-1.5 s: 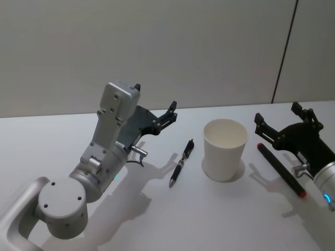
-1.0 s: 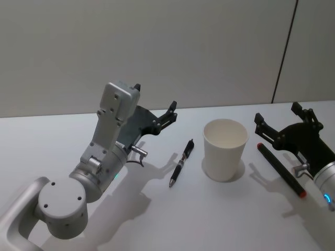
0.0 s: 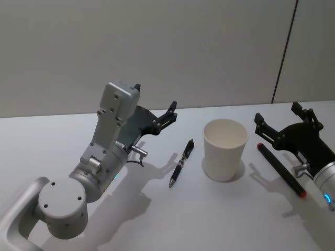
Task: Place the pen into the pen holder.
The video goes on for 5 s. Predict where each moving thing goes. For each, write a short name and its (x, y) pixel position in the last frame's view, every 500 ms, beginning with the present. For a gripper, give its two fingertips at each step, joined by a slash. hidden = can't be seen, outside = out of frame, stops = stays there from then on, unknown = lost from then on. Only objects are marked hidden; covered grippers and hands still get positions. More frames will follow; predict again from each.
robot's right gripper: (258, 116)/(293, 105) (258, 116)/(293, 105) (258, 116)/(293, 105) (258, 116)/(293, 105) (258, 116)/(293, 105) (258, 116)/(293, 105) (258, 116)/(293, 105) (258, 116)/(293, 105) (258, 116)/(293, 105) (256, 104)/(290, 92) (263, 92)/(296, 80)

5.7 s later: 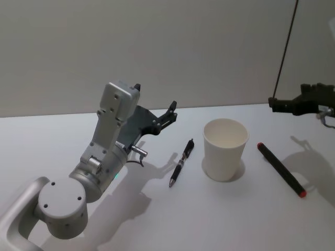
robot's right gripper: (271, 102)/(301, 88) (268, 114)/(296, 100) (262, 128)/(290, 115) (258, 138)/(285, 124) (257, 150)/(284, 136) (256, 158)/(283, 144) (256, 160)/(282, 146) (257, 160)/(279, 148) (258, 160)/(278, 149) (260, 159)/(277, 150) (261, 159)/(275, 151)

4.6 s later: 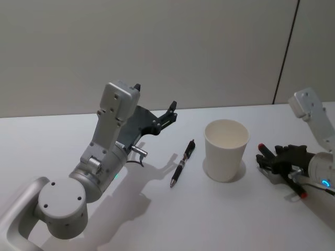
black marker with red ends: (283, 170) (283, 170) (283, 170) (283, 170) (283, 165) (283, 160) (283, 155) (286, 126) (289, 100) (267, 99) (238, 87)
robot's right gripper: (260, 159)/(276, 150) (261, 158)/(275, 151) (263, 158)/(274, 152) (264, 157)/(273, 153) (267, 156)/(272, 153) (266, 156)/(272, 153) (265, 141)/(270, 138) (268, 110)/(274, 107) (274, 75)/(281, 71) (252, 82)/(258, 78) (220, 68)/(227, 64)

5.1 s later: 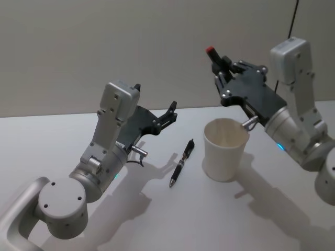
black marker with red ends: (232, 84) (224, 93) (215, 102) (212, 114) (218, 125) (220, 136) (223, 139) (226, 140) (229, 136) stops
white cup pen holder: (225, 150) (225, 150) (225, 150) (225, 150) (226, 151) (229, 152) (230, 152) (233, 146) (236, 143) stops
robot's right gripper: (216, 65)/(223, 61) (200, 70)/(207, 65) (197, 82)/(204, 77) (194, 95)/(200, 92) (201, 108)/(207, 105) (202, 112)/(212, 106) (195, 118)/(219, 103) (193, 122)/(223, 103) (198, 107)/(230, 89) (243, 75)/(279, 60) (272, 85)/(310, 71)

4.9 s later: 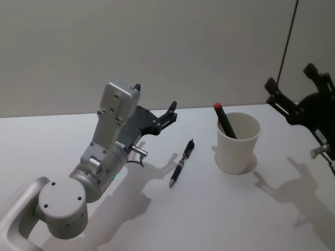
robot's left gripper: (139, 88)/(172, 105) (139, 88)/(172, 105) (143, 95)/(176, 112) (151, 115)/(183, 132) (156, 123)/(189, 141) (160, 129)/(192, 147) (159, 133)/(190, 152) (154, 131)/(186, 147) (154, 136)/(186, 150) (161, 141)/(192, 156) (164, 150)/(194, 165)
robot's right gripper: (269, 80)/(306, 66) (285, 108)/(323, 94) (305, 139)/outside (328, 164)/outside (334, 161)/outside outside outside outside outside outside outside

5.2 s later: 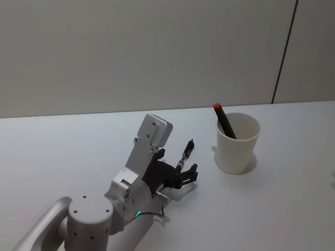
black ballpoint pen: (181, 163) (181, 163) (181, 163) (181, 163) (181, 163) (182, 161) (183, 161) (181, 157) (172, 133) (163, 101) (155, 68)
robot's left gripper: (163, 153)/(193, 169) (162, 160)/(192, 175) (161, 164)/(190, 179) (160, 165)/(189, 180) (166, 168)/(182, 177) (170, 172)/(175, 175) (170, 172)/(175, 175) (169, 171)/(174, 173) (160, 149)/(165, 151) (150, 119)/(154, 120) (141, 78)/(146, 79)

